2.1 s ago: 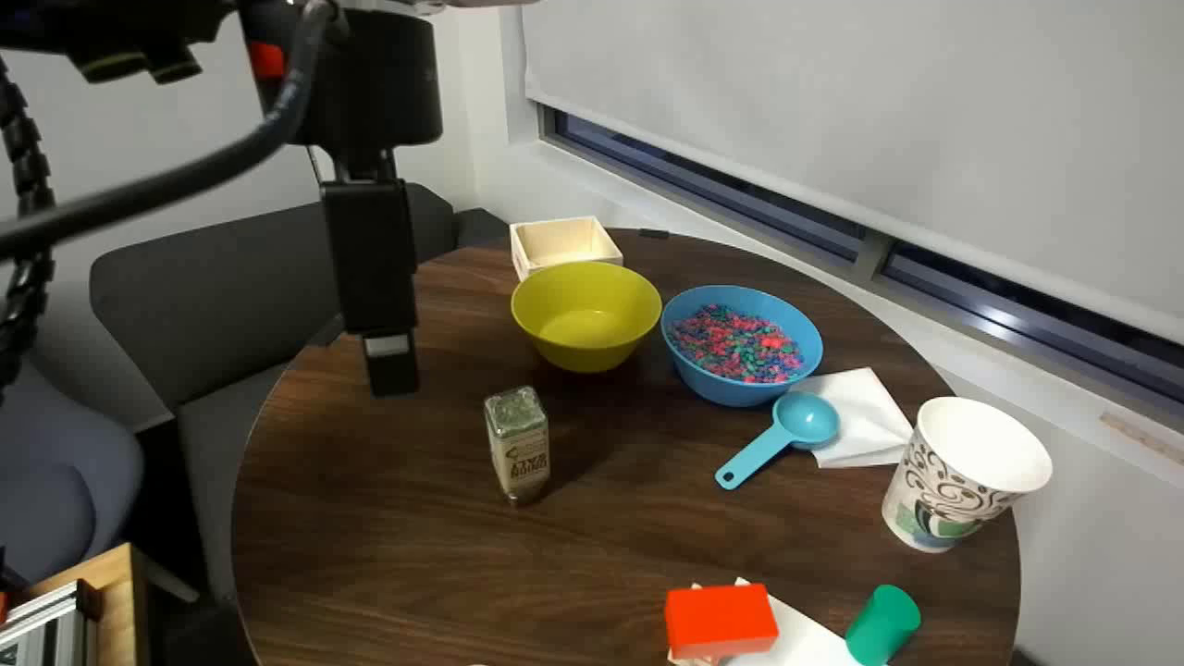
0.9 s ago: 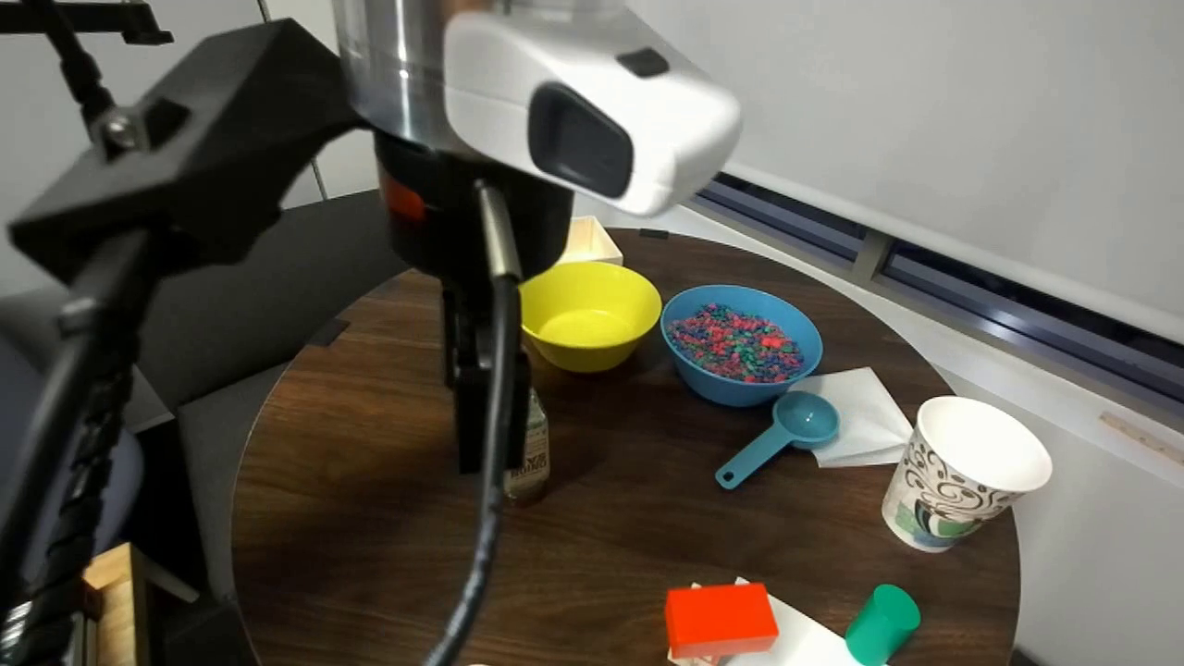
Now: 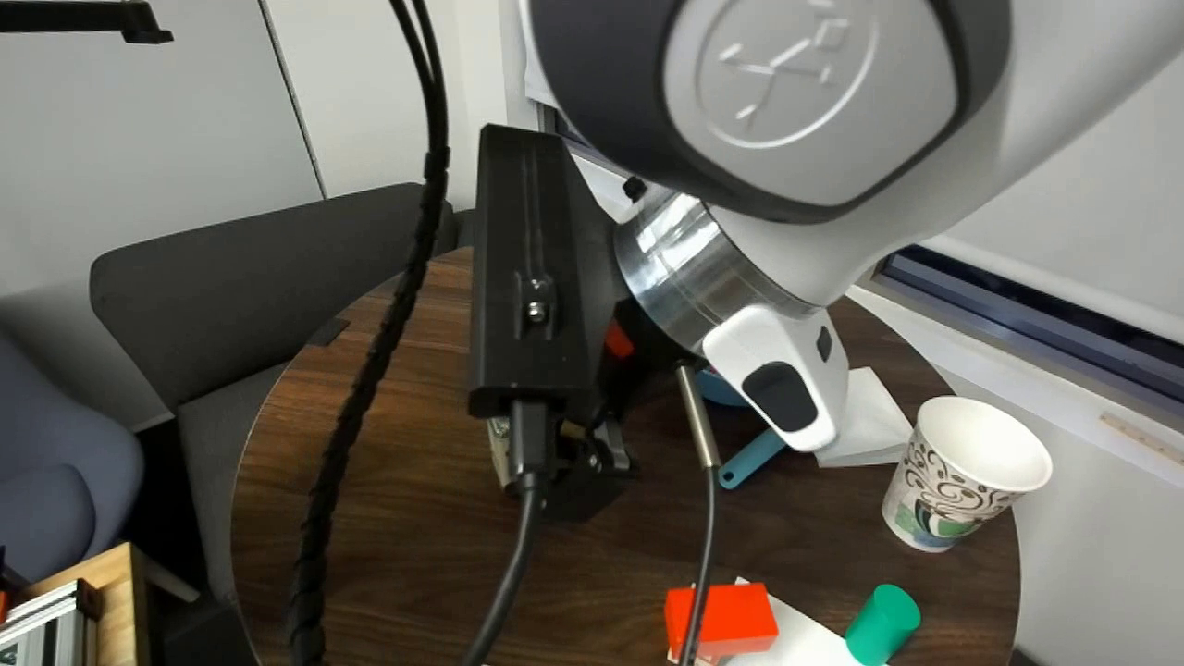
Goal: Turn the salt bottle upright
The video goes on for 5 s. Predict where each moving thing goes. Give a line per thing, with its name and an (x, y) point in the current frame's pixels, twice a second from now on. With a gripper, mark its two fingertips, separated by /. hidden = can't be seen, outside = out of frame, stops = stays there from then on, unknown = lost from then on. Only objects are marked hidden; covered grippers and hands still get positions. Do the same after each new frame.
onion salt bottle with brown cap: (518, 444) (518, 444) (518, 444) (518, 444) (518, 444) (518, 444) (515, 428) (513, 410) (504, 378) (514, 393) (535, 420)
gripper: (518, 498)/(516, 382) (554, 470)/(540, 370) (519, 451)/(501, 359) (537, 484)/(508, 394) (547, 470)/(516, 386) (527, 481)/(501, 399) (508, 472)/(495, 428) (503, 441)/(491, 401) (495, 395)/(485, 365) (495, 407)/(492, 380) (514, 431)/(518, 401)

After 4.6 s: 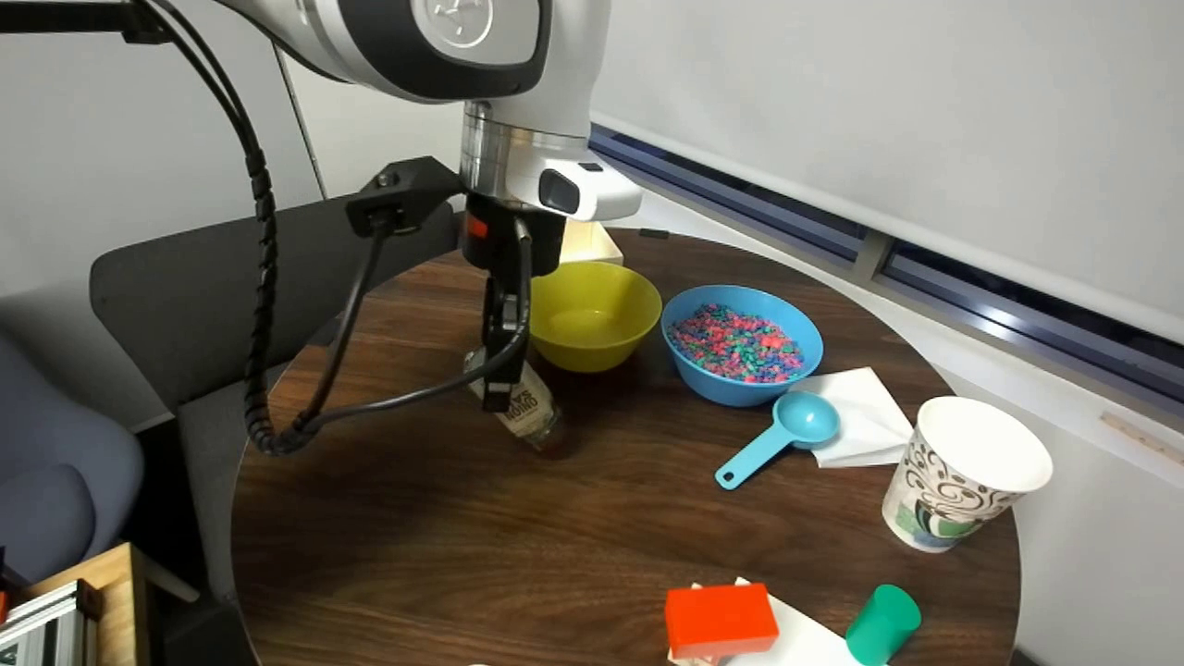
onion salt bottle with brown cap: (516, 398) (539, 426) (554, 454) (564, 475) (576, 481) stops
gripper: (498, 411)/(497, 383) (521, 439)/(525, 409) (528, 480)/(535, 450) (542, 499)/(551, 466) (557, 503)/(566, 468) (555, 503)/(564, 468) (551, 510)/(560, 473) (550, 524)/(563, 468) (543, 538)/(560, 455) (557, 551)/(567, 455) (565, 558)/(573, 454)

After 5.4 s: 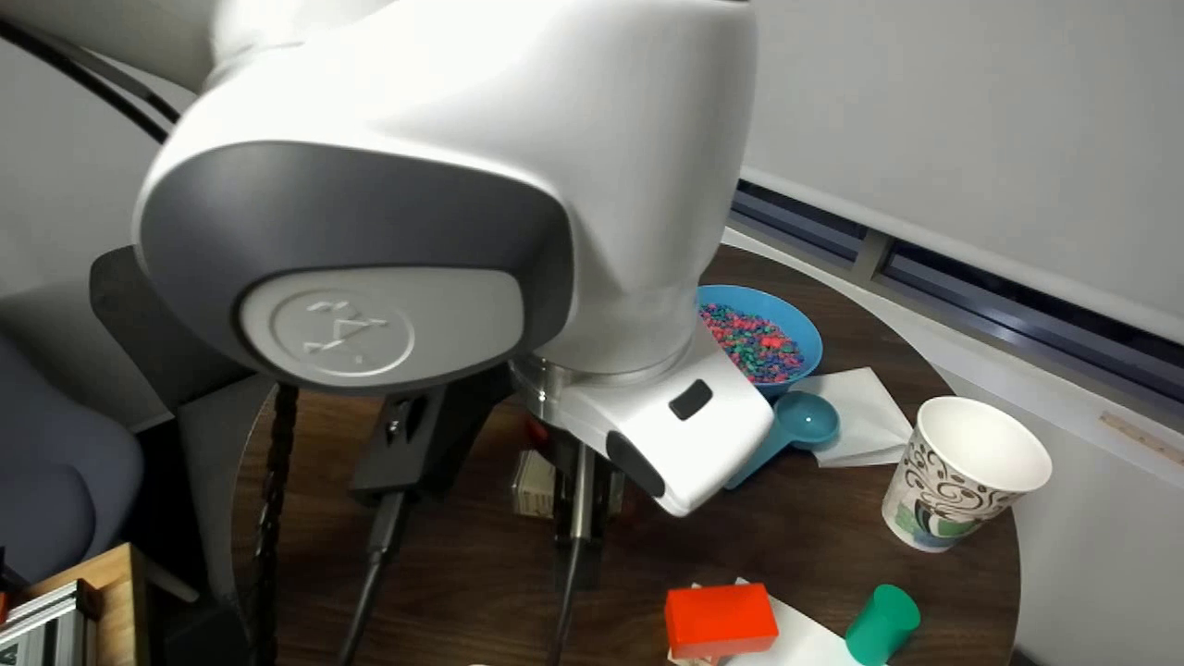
onion salt bottle with brown cap: (575, 487) (575, 487) (575, 487) (575, 487) (575, 487) (571, 478) (559, 437) (561, 439) (562, 442) (580, 437) (604, 440)
gripper: (576, 562)/(583, 454) (584, 560)/(594, 456) (603, 556)/(612, 456) (600, 552)/(610, 457) (595, 529)/(601, 480) (591, 513)/(596, 467) (577, 469)/(581, 425) (577, 451)/(579, 410) (591, 457)/(594, 420) (602, 446)/(608, 410) (622, 445)/(631, 410)

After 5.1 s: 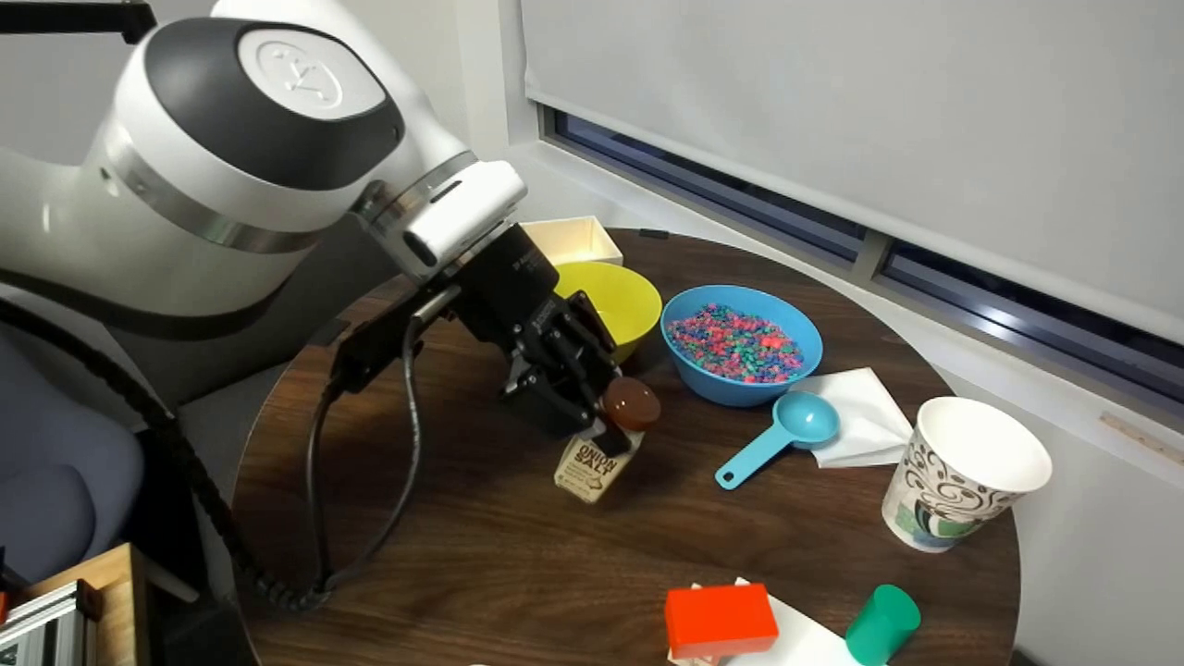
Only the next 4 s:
gripper: (624, 445)/(632, 409) (628, 447)/(637, 411) (626, 446)/(635, 410) (634, 446)/(643, 411) (639, 447)/(647, 412) (631, 454)/(646, 396) (625, 466)/(648, 396) (637, 435)/(656, 364) (612, 405)/(629, 327)

